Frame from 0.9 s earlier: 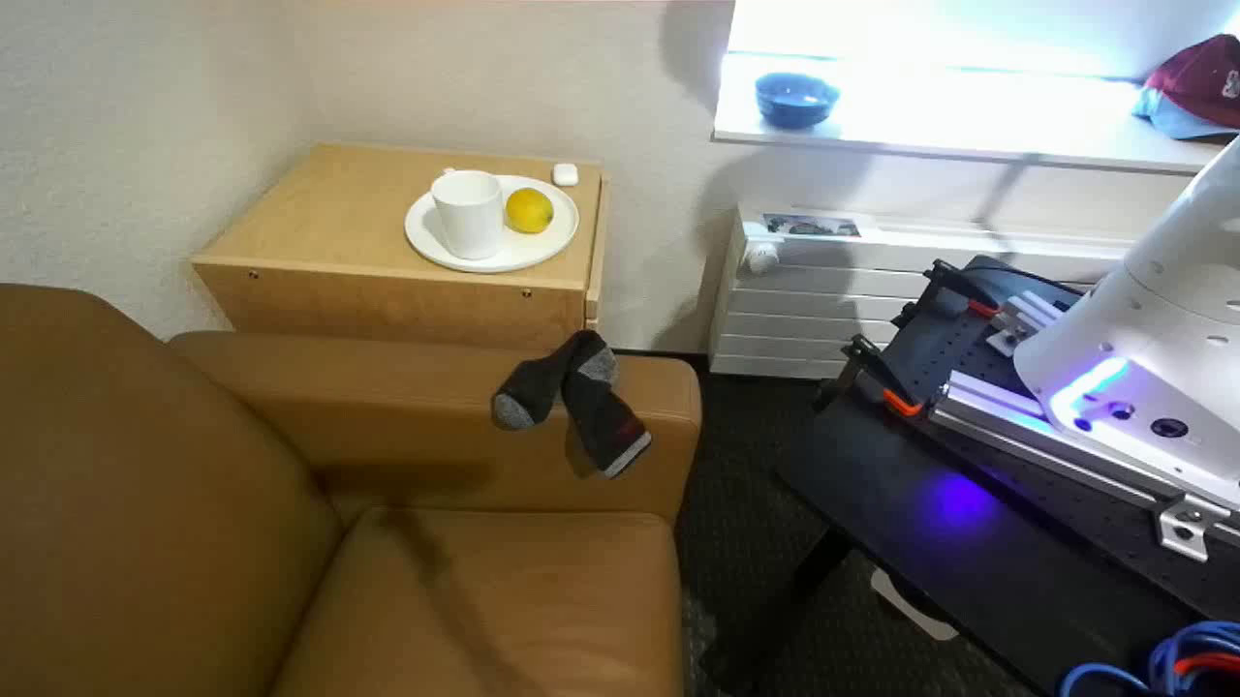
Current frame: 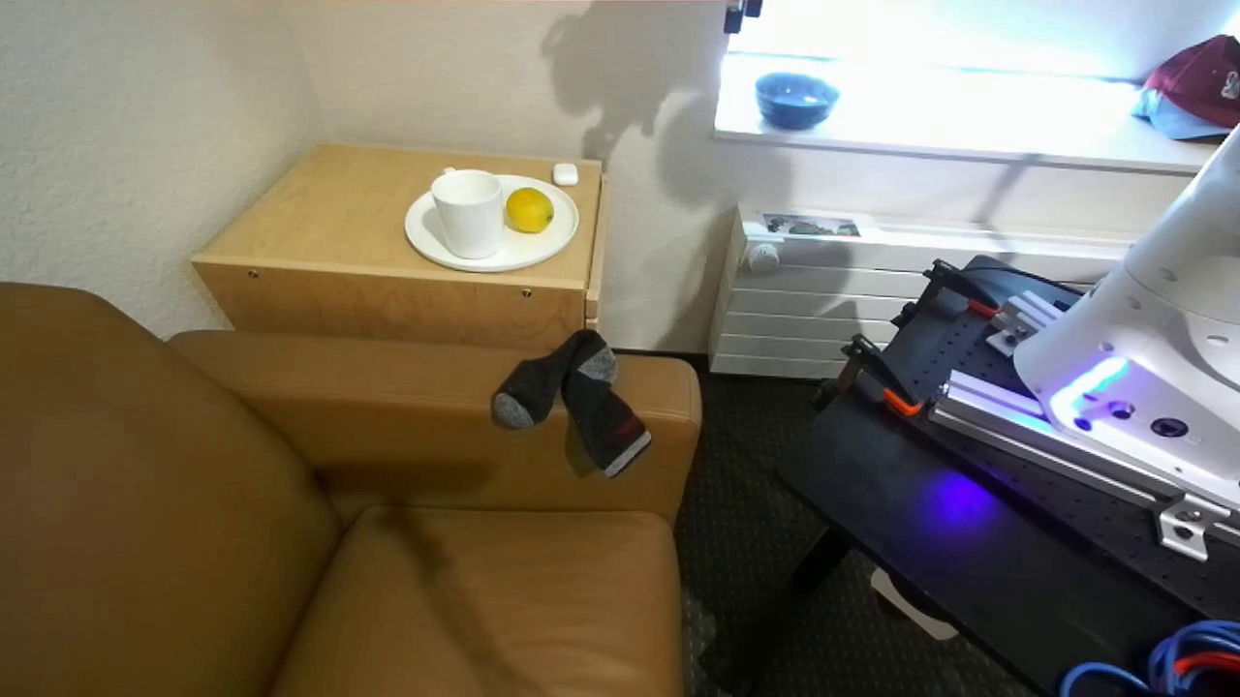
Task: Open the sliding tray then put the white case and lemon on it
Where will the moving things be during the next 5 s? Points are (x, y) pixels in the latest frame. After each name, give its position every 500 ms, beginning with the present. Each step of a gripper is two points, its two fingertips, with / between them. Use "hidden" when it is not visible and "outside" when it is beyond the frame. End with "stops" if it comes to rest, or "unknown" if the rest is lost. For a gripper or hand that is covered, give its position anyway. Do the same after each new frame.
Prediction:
gripper: (750, 17)/(733, 33) (689, 68)/(666, 97) (685, 76)/(660, 104) (671, 171)/(635, 184) (675, 202)/(632, 211) (657, 210)/(610, 208) (654, 219)/(606, 215) (656, 232)/(607, 229) (656, 241)/(607, 237) (656, 253)/(608, 244) (650, 253)/(603, 240)

